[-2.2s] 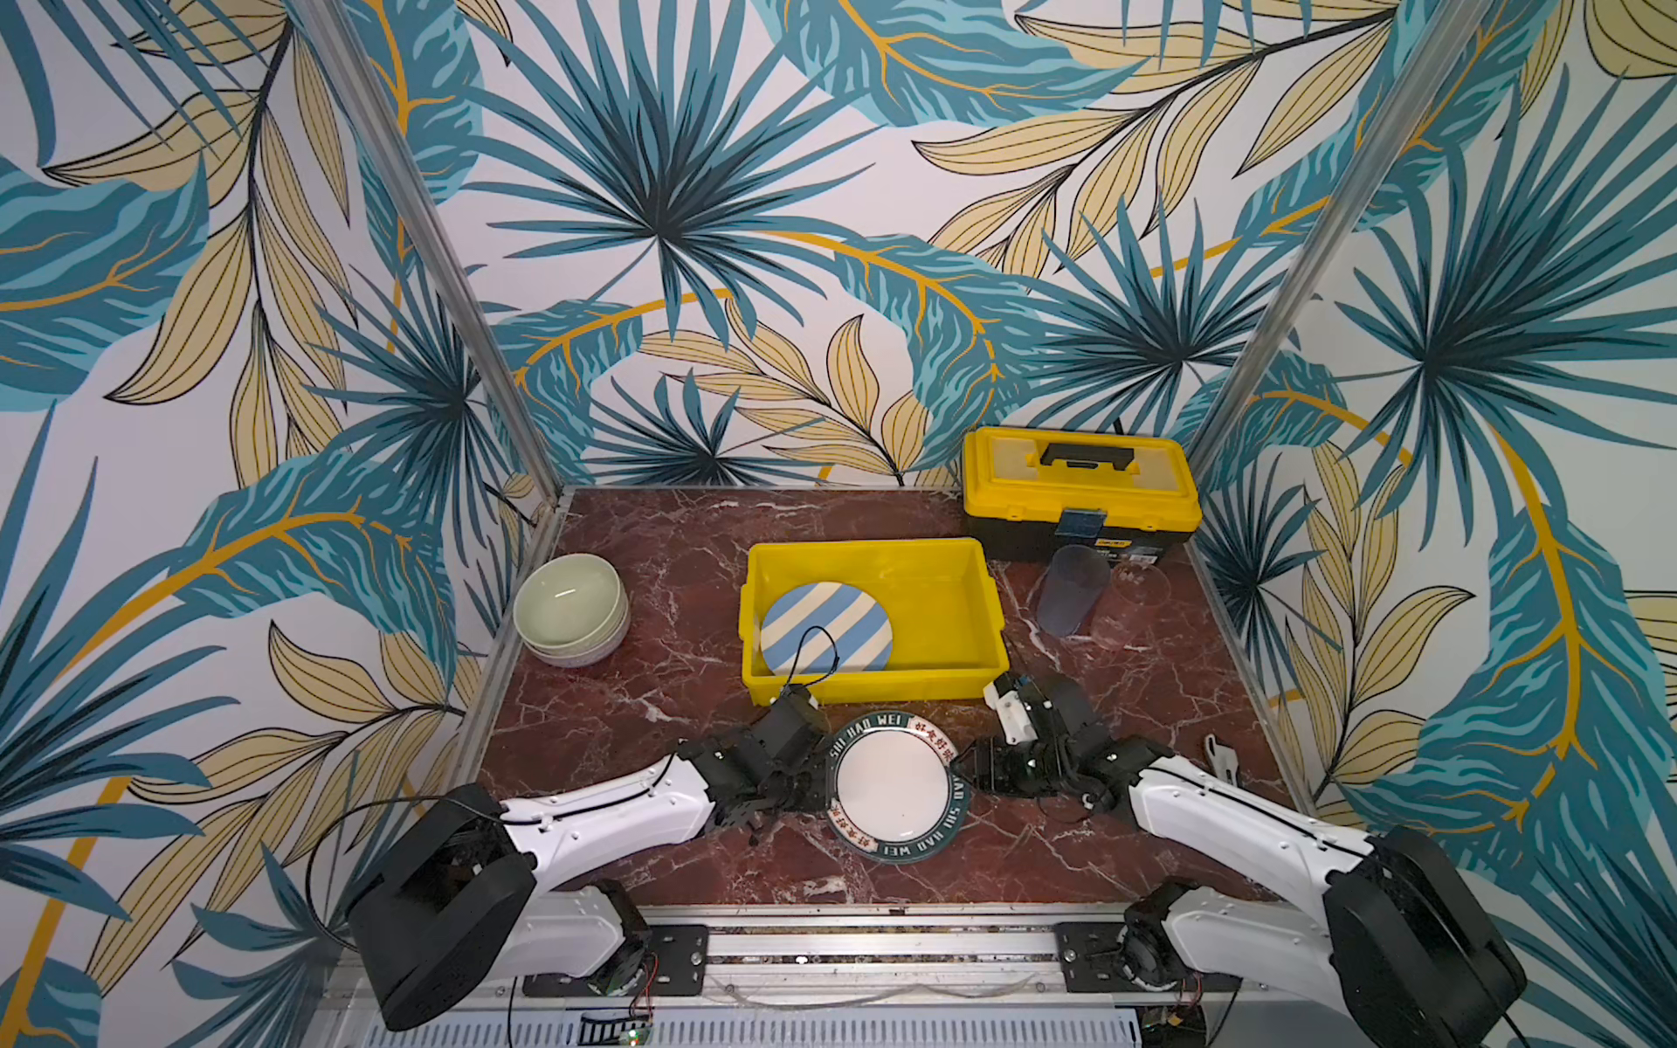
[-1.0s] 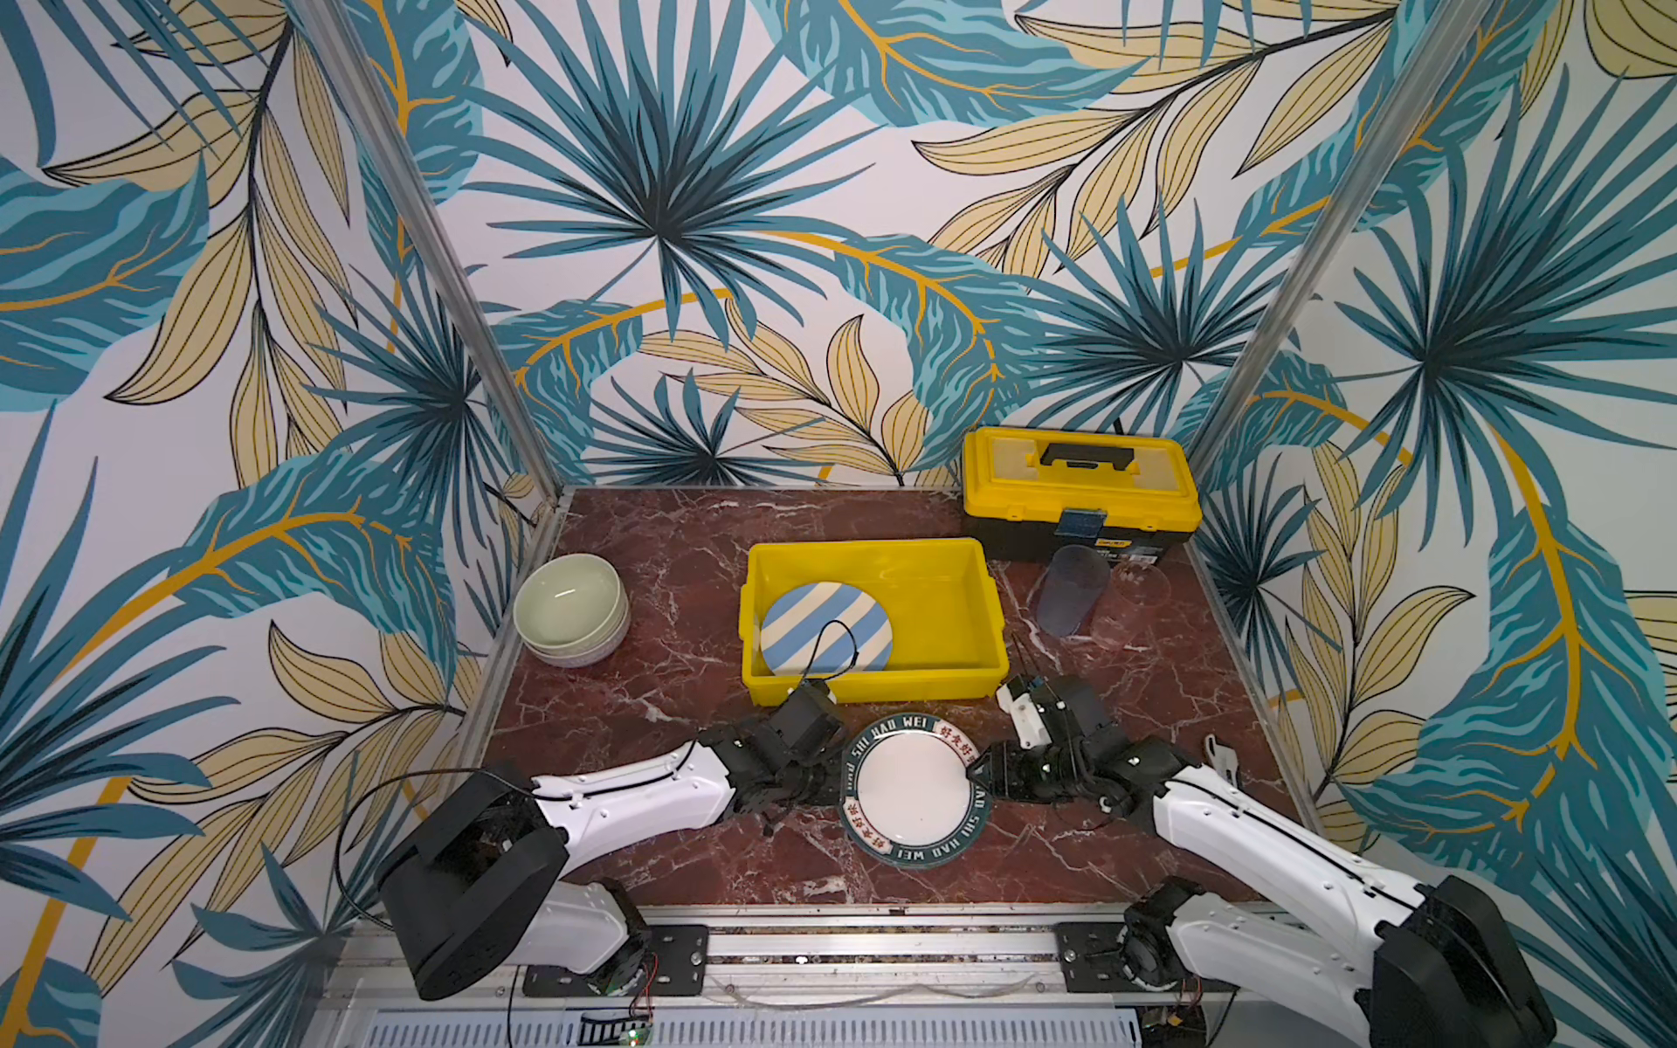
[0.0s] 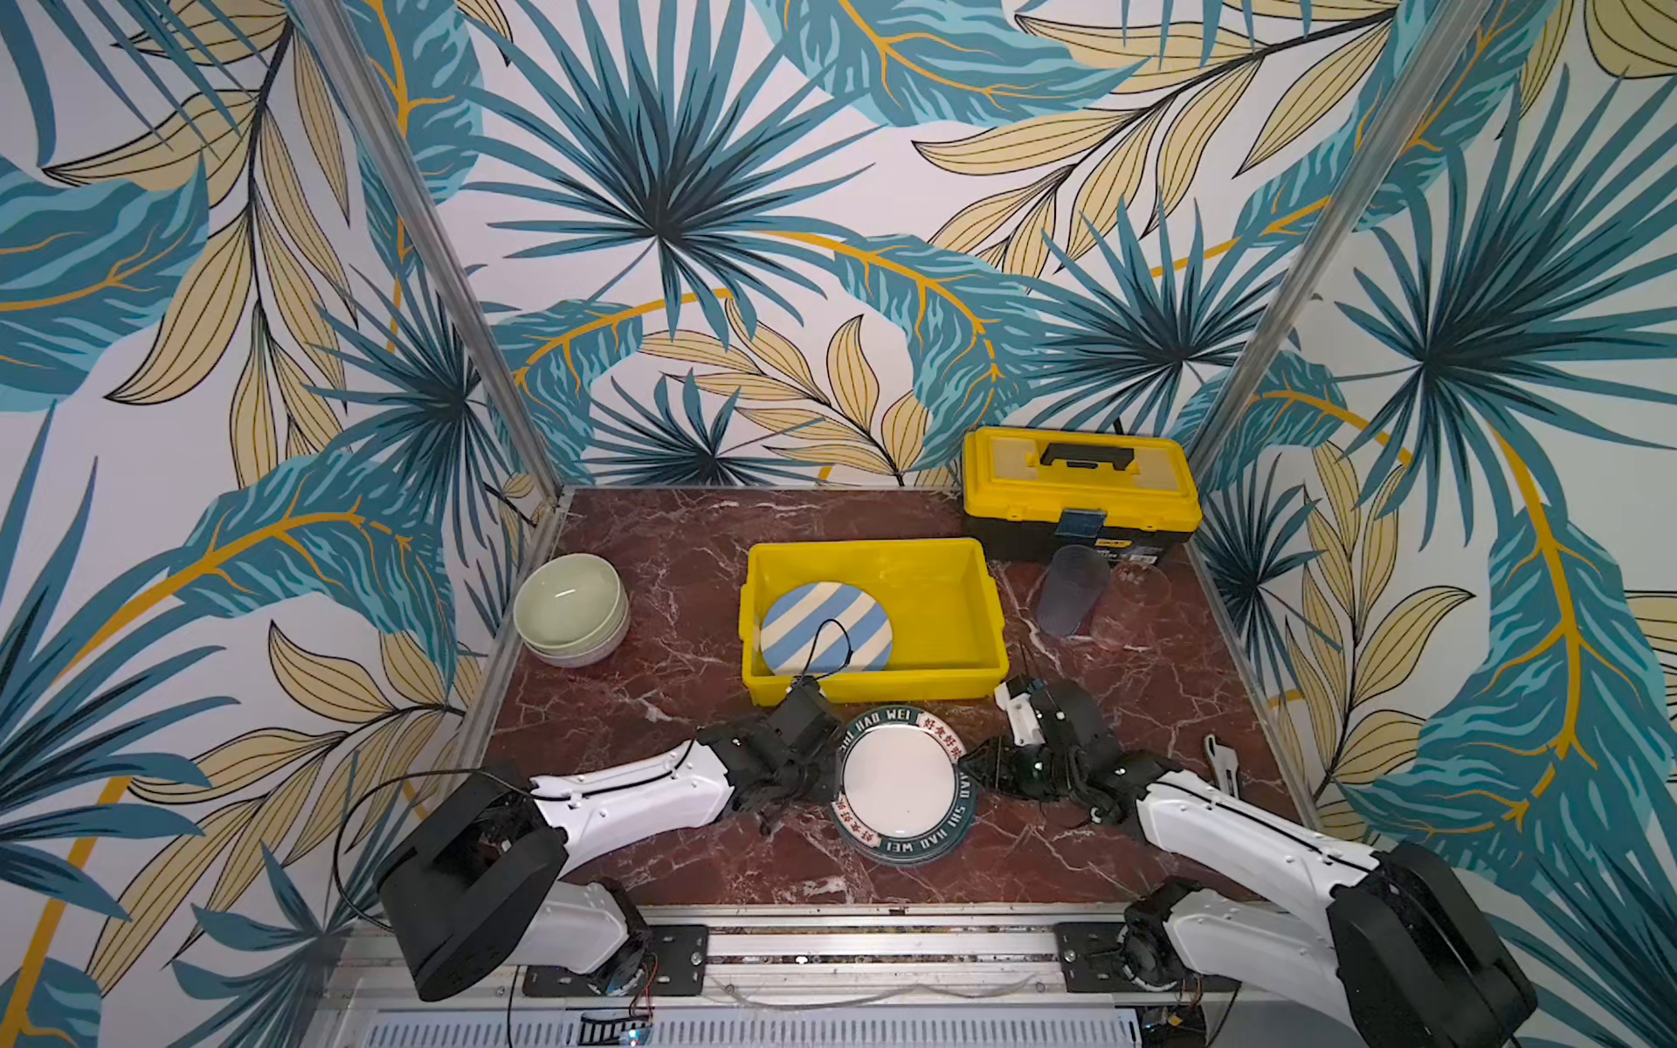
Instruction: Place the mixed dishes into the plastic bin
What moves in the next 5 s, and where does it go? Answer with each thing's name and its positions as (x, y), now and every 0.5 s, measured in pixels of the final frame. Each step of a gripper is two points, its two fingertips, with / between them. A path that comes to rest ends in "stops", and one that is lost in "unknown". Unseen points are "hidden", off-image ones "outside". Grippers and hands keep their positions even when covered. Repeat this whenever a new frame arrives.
white plate with dark green lettered rim: (899, 783) (899, 783) (901, 783) (907, 786) (909, 760) (900, 676) (885, 617) (863, 599) (841, 608) (832, 619) (829, 625)
robot's left gripper: (828, 776)/(833, 776) (826, 778)/(831, 779) (828, 782)/(836, 782) (824, 767)/(845, 770) (773, 746)/(819, 751) (729, 746)/(784, 750) (721, 752)/(779, 758) stops
robot's right gripper: (957, 765)/(968, 768) (949, 763)/(958, 765) (951, 763)/(954, 764) (958, 766)/(961, 766) (963, 738)/(965, 738) (955, 656)/(957, 656) (942, 595)/(945, 595) (910, 585)/(913, 585) (888, 599)/(891, 599) (879, 610)/(882, 611) (874, 615)/(880, 616)

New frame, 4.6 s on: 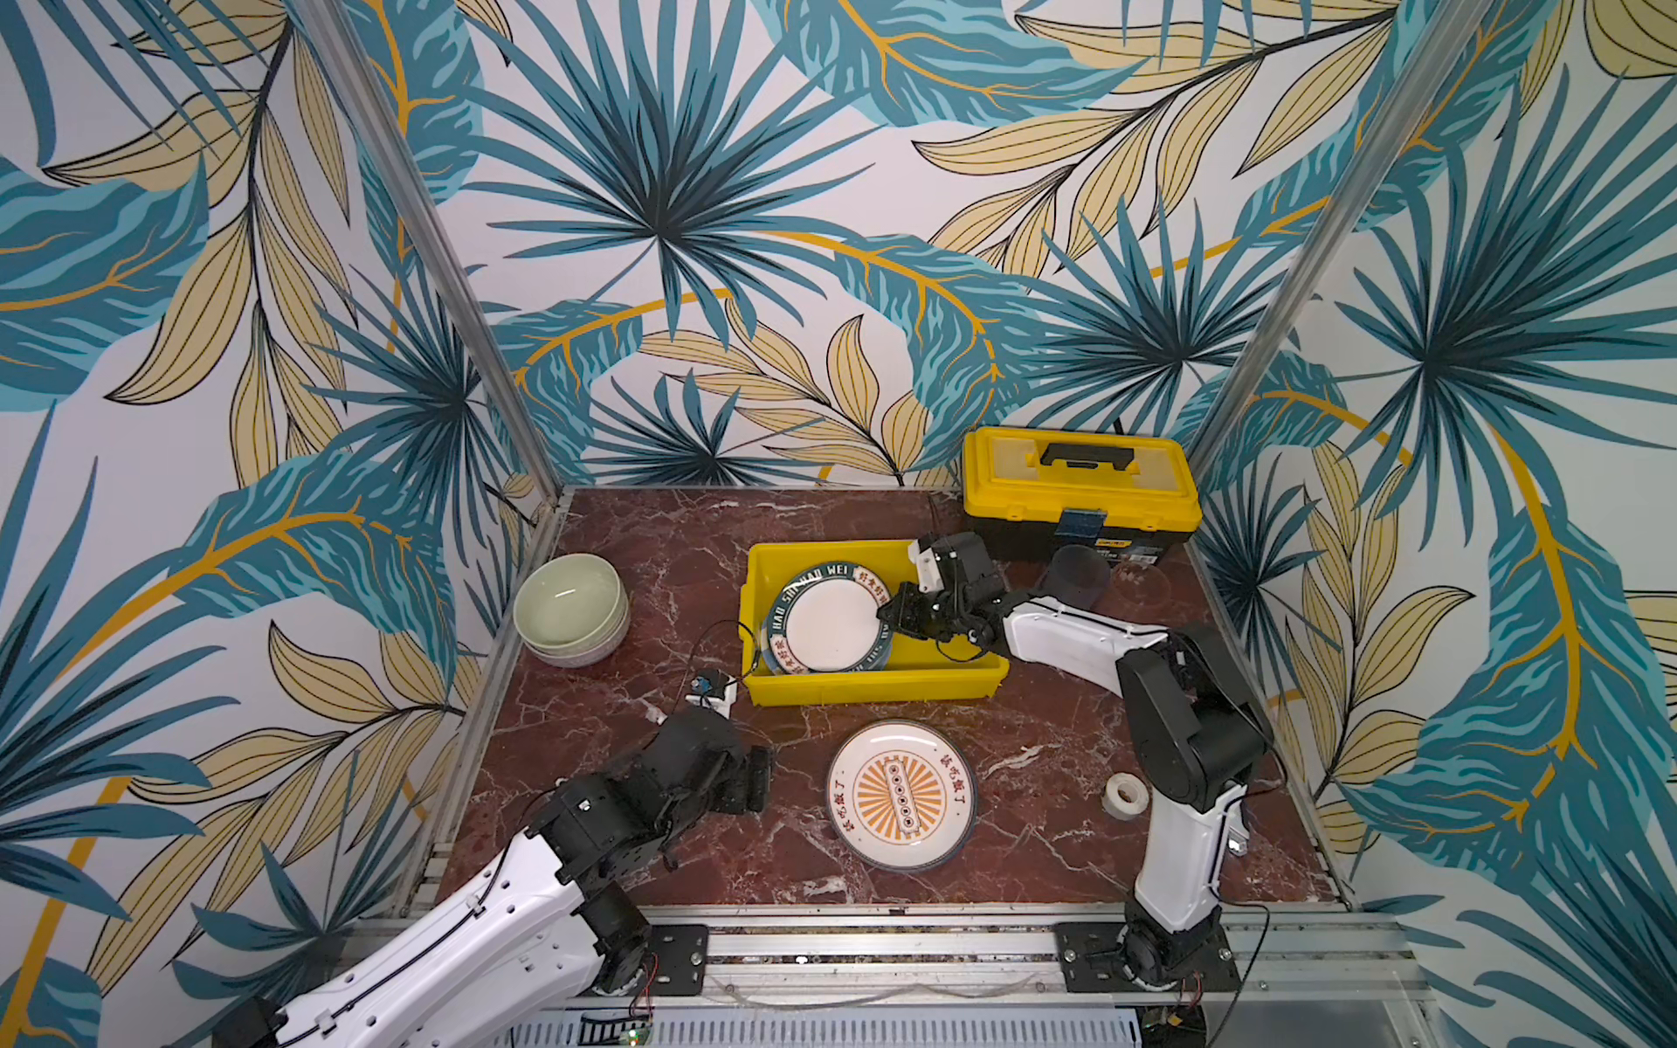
robot's left gripper: (714, 750)/(772, 757) (713, 750)/(772, 758) (712, 751)/(771, 758) (712, 750)/(771, 758) (714, 748)/(773, 755) (729, 744)/(787, 752) (758, 737)/(805, 745) (786, 747)/(808, 751) (806, 777)/(822, 780) (820, 787)/(835, 790) (830, 785)/(837, 786)
robot's right gripper: (879, 613)/(881, 614) (873, 614)/(881, 616) (873, 612)/(886, 616) (875, 617)/(893, 623) (873, 616)/(894, 623) (887, 612)/(916, 615) (927, 603)/(957, 602) (965, 692)/(995, 690) (981, 755)/(1011, 758) (980, 779)/(1008, 785) (963, 785)/(987, 791)

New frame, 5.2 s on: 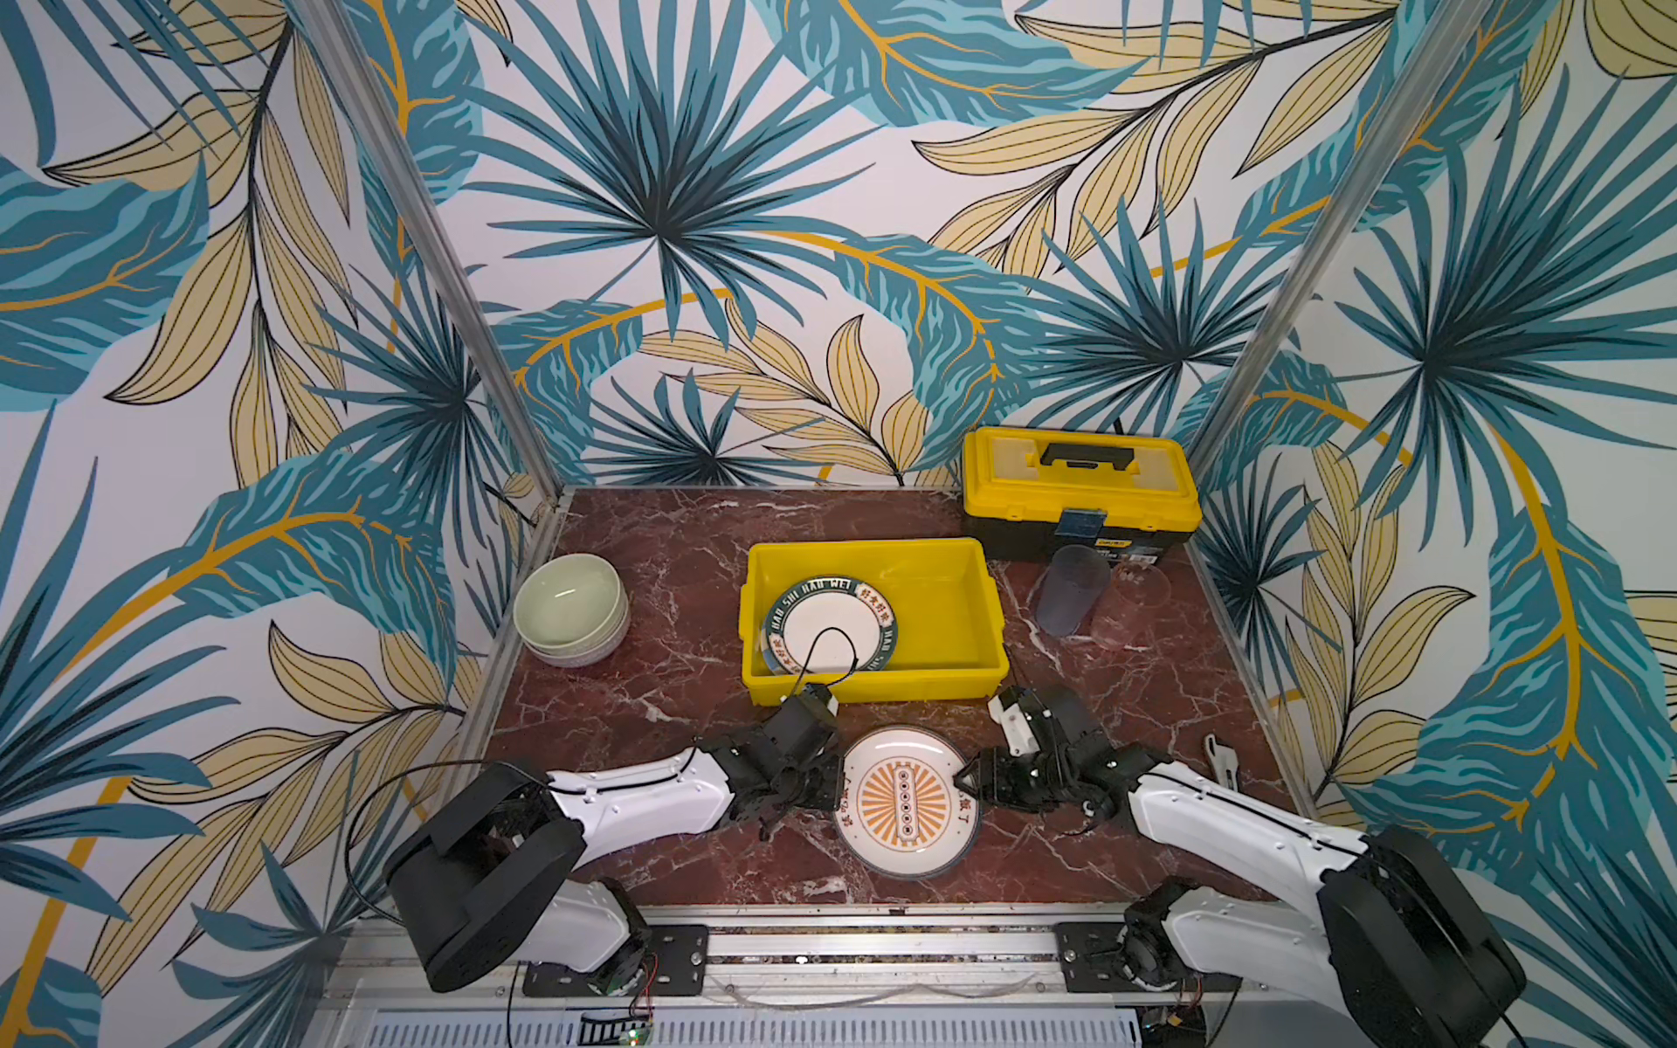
white plate with orange sunburst: (907, 802) (909, 804) (909, 804) (912, 804) (923, 783) (926, 705) (914, 641) (886, 625) (858, 609) (843, 606) (837, 612)
robot's left gripper: (835, 781)/(842, 782) (842, 777)/(849, 778) (842, 777)/(848, 777) (825, 771)/(850, 776) (786, 756)/(833, 765) (748, 739)/(808, 750) (742, 741)/(802, 753) (733, 741)/(795, 753) (717, 738)/(781, 749) stops
robot's right gripper: (956, 782)/(979, 788) (953, 786)/(971, 791) (953, 789)/(963, 791) (962, 780)/(964, 780) (972, 762)/(975, 762) (984, 683)/(987, 683) (967, 613)/(970, 613) (932, 574)/(935, 574) (901, 581)/(904, 581) (885, 587)/(887, 588) (876, 593)/(879, 594)

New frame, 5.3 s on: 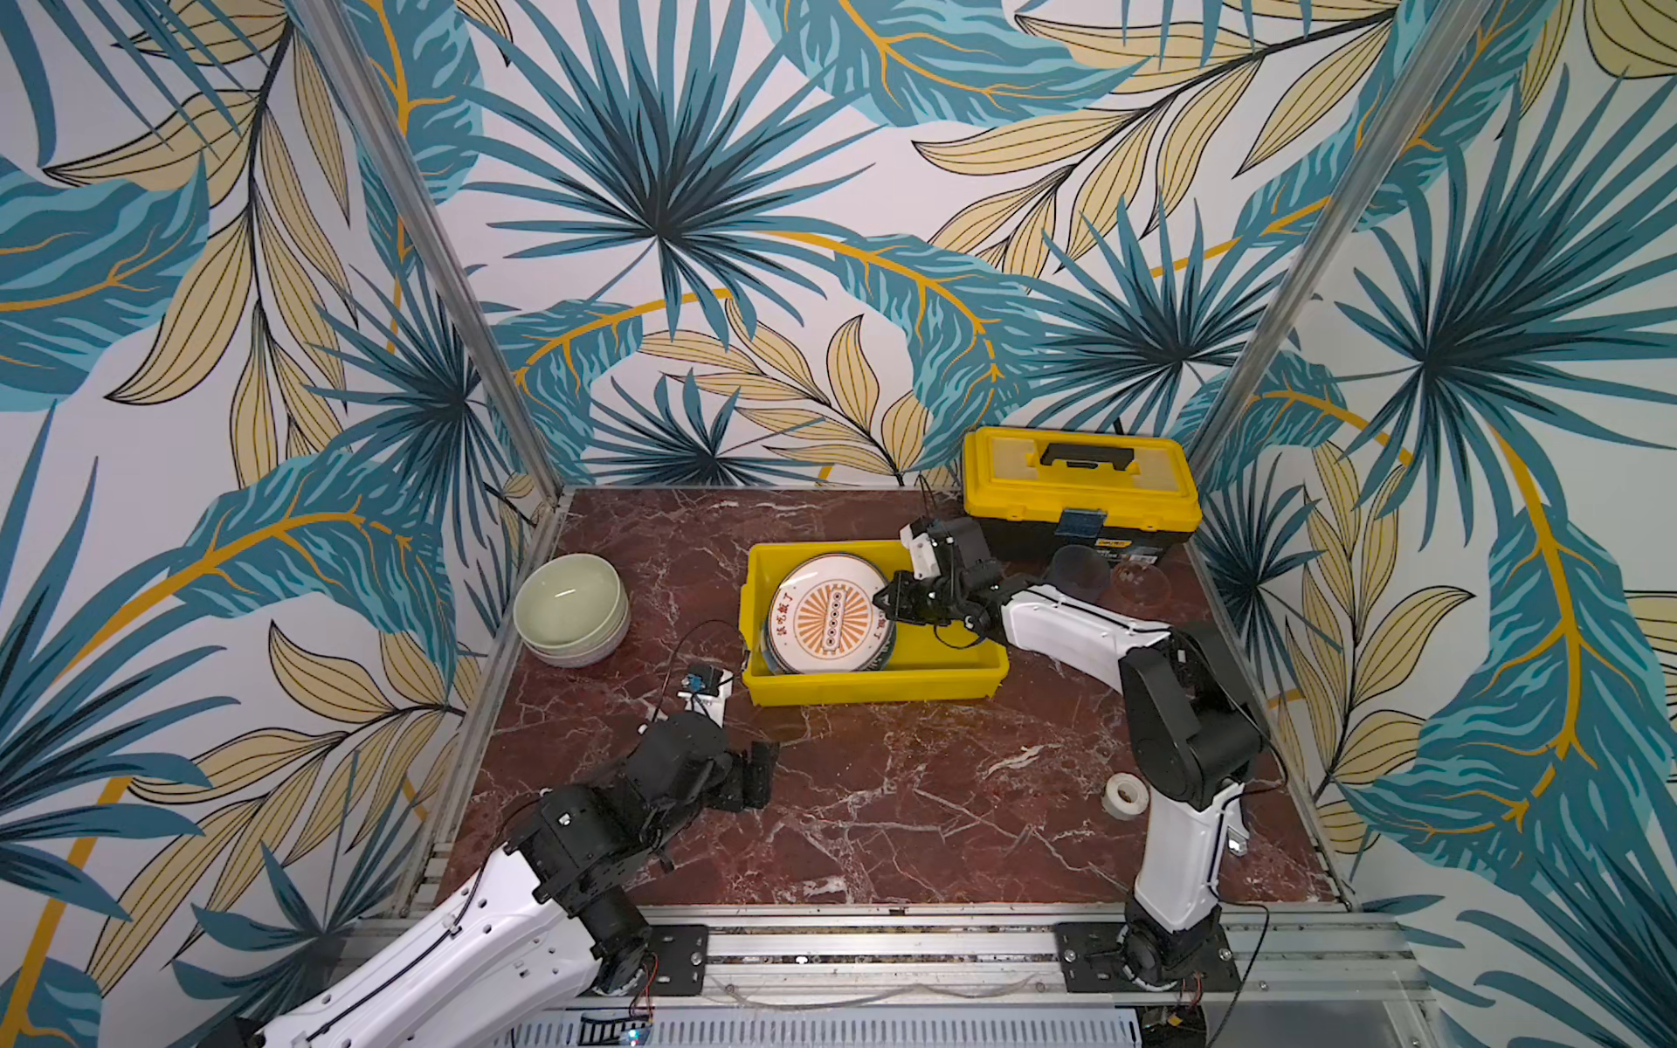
robot's left gripper: (712, 737)/(776, 747) (710, 736)/(775, 745) (709, 735)/(774, 745) (709, 736)/(774, 745) (709, 736)/(774, 745) (707, 735)/(772, 744) (712, 727)/(777, 734) (695, 686)/(753, 678) (621, 637)/(666, 613) (548, 627)/(582, 603) (515, 611)/(544, 592)
robot's right gripper: (875, 599)/(877, 600) (869, 598)/(881, 601) (874, 601)/(894, 605) (878, 612)/(901, 616) (869, 612)/(894, 615) (868, 613)/(894, 616) (882, 601)/(912, 600) (900, 604)/(931, 601) (907, 633)/(937, 630) (912, 644)/(941, 640) (906, 651)/(934, 644)

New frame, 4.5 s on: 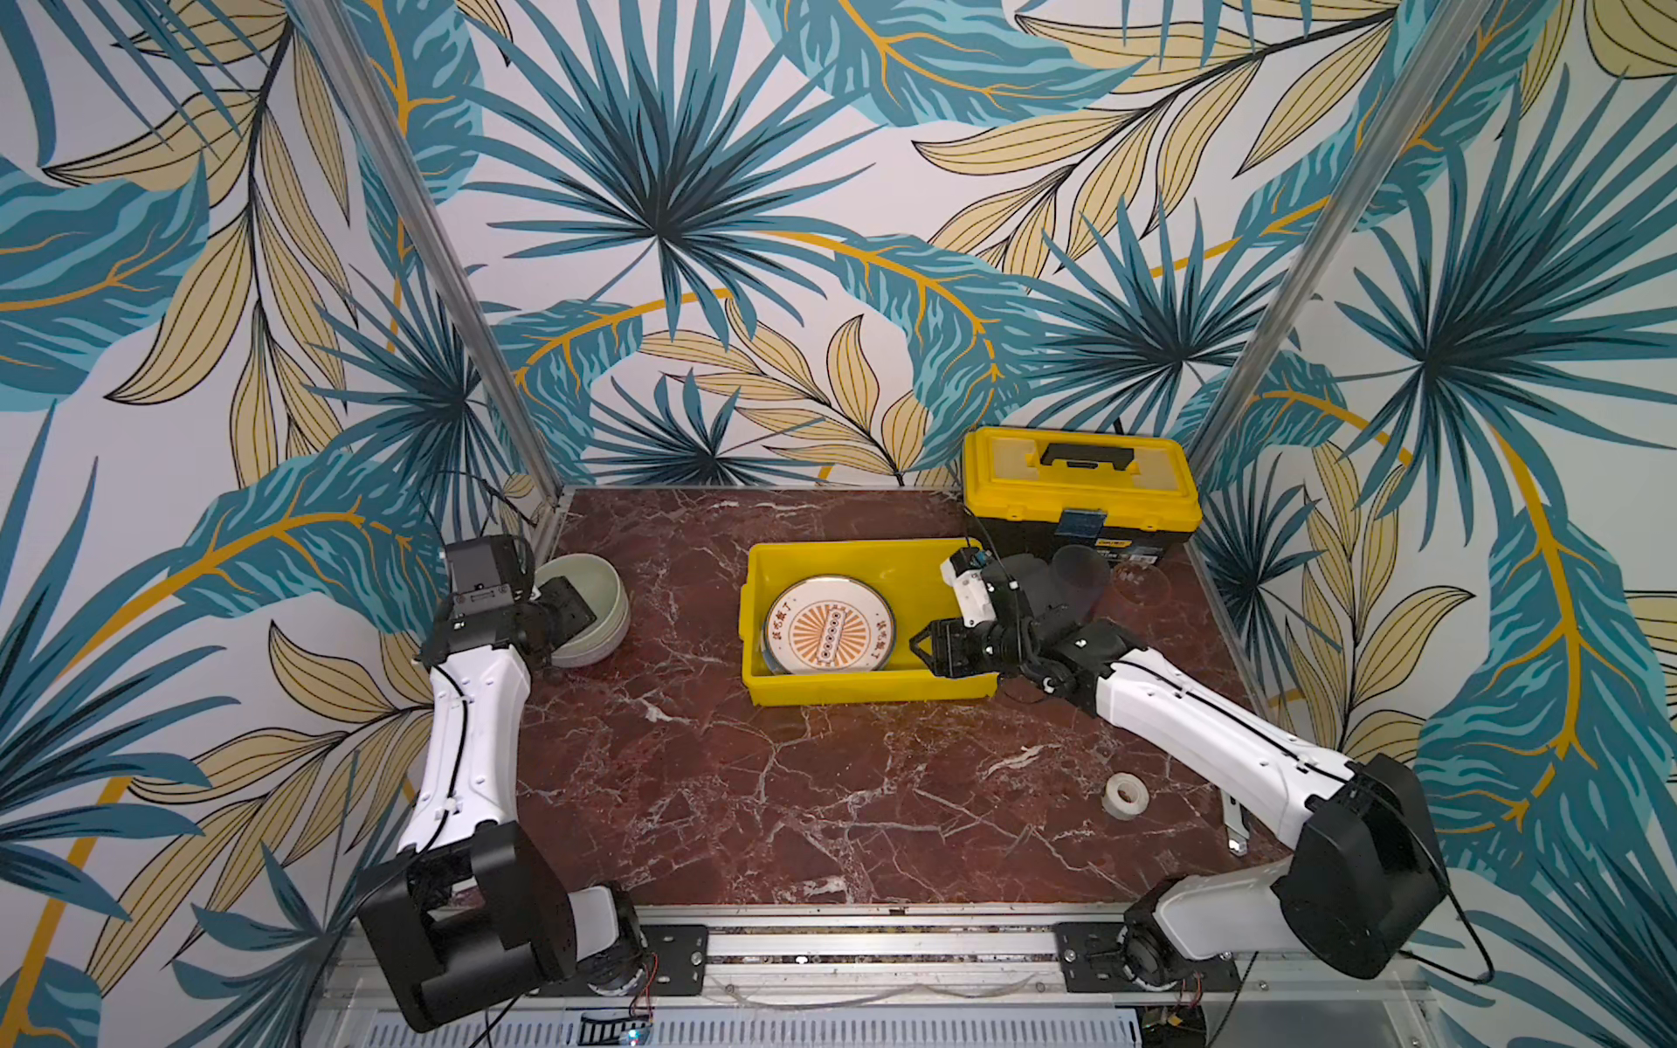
pale green bowl: (569, 605) (569, 605) (569, 605) (569, 605) (569, 605) (575, 598) (582, 588) (590, 579) (639, 542) (723, 545) (799, 561)
robot's left gripper: (548, 628)/(582, 603) (515, 611)/(544, 592) (508, 630)/(532, 617) (523, 639)/(534, 633) (525, 633)/(530, 630) (528, 632)/(533, 629) (543, 626)/(547, 623) (547, 607)/(552, 604) (588, 561)/(593, 559) (674, 553)/(679, 552) (750, 561)/(755, 560)
robot's right gripper: (912, 644)/(941, 640) (906, 651)/(934, 644) (906, 658)/(933, 651) (905, 663)/(932, 657) (905, 666)/(932, 660) (904, 663)/(931, 658) (904, 666)/(931, 661) (906, 669)/(932, 664) (912, 665)/(939, 660) (928, 667)/(957, 662) (938, 673)/(968, 669)

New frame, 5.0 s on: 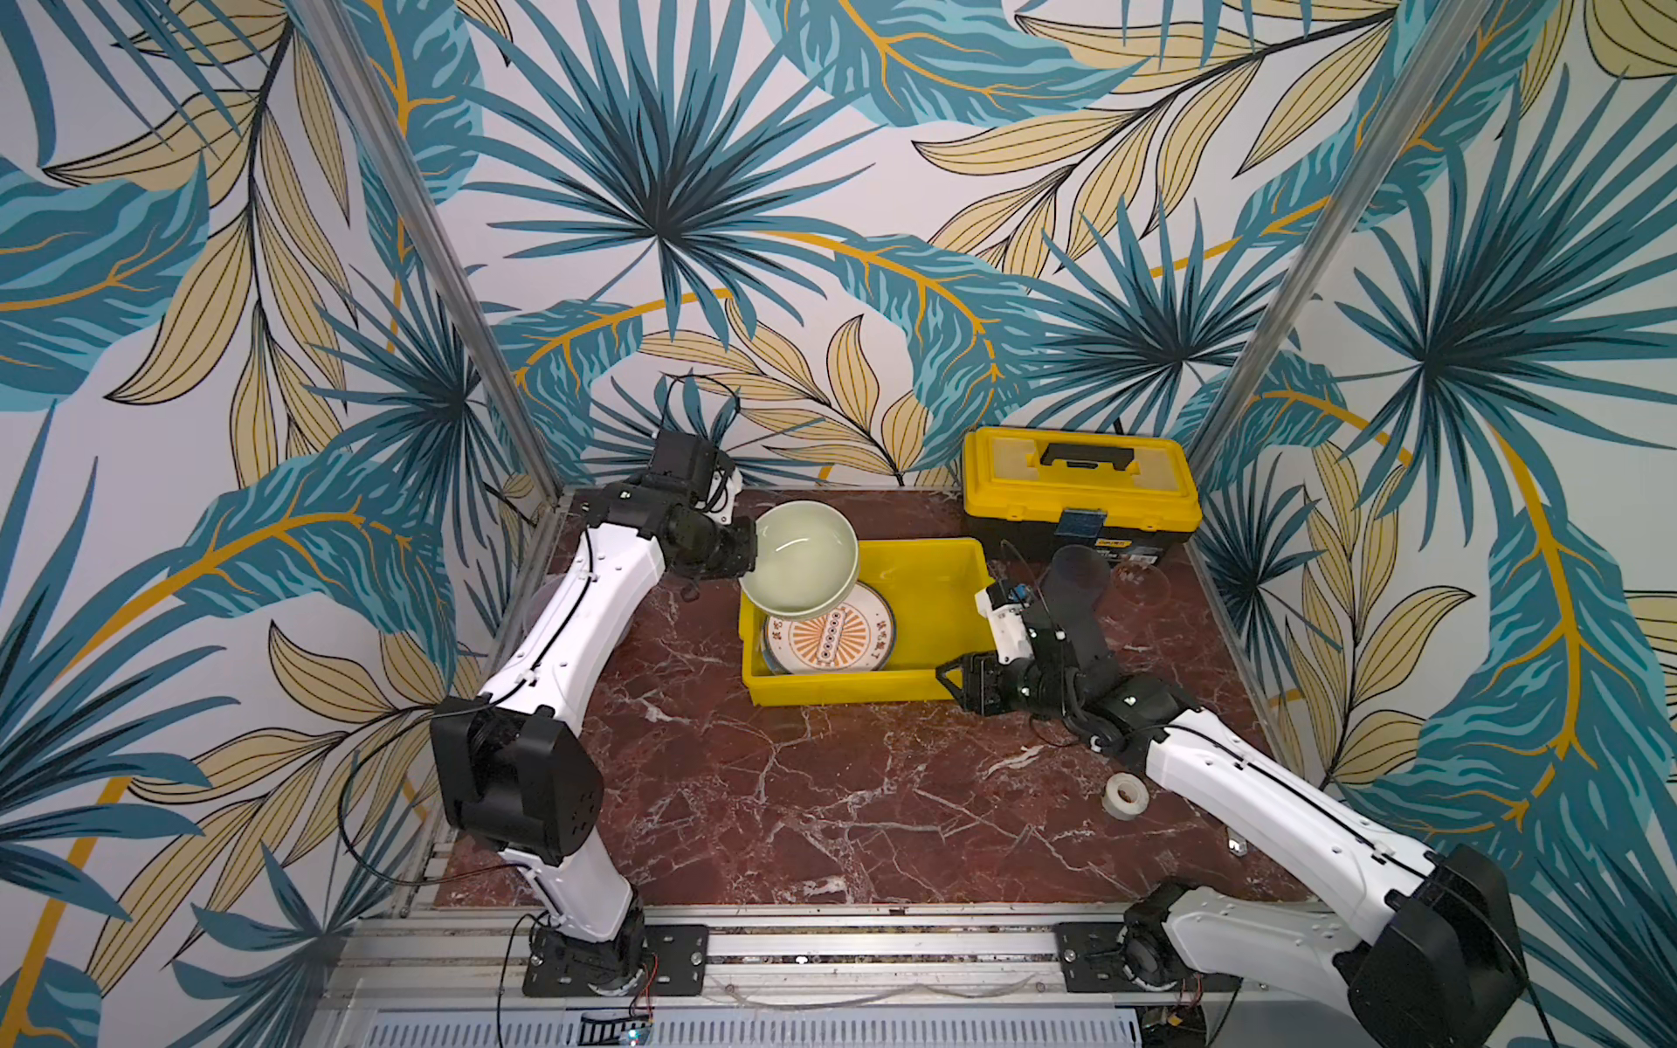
pale green bowl: (799, 561) (833, 587) (831, 600) stops
robot's left gripper: (750, 561)/(755, 560) (785, 582)/(790, 583) (785, 596)/(790, 596) (787, 605)/(792, 605) (786, 609)/(791, 610) (786, 613)/(791, 614) (787, 612)/(792, 612) (788, 599)/(801, 600) (777, 569)/(801, 570) (650, 580)/(695, 572) (569, 622)/(618, 603)

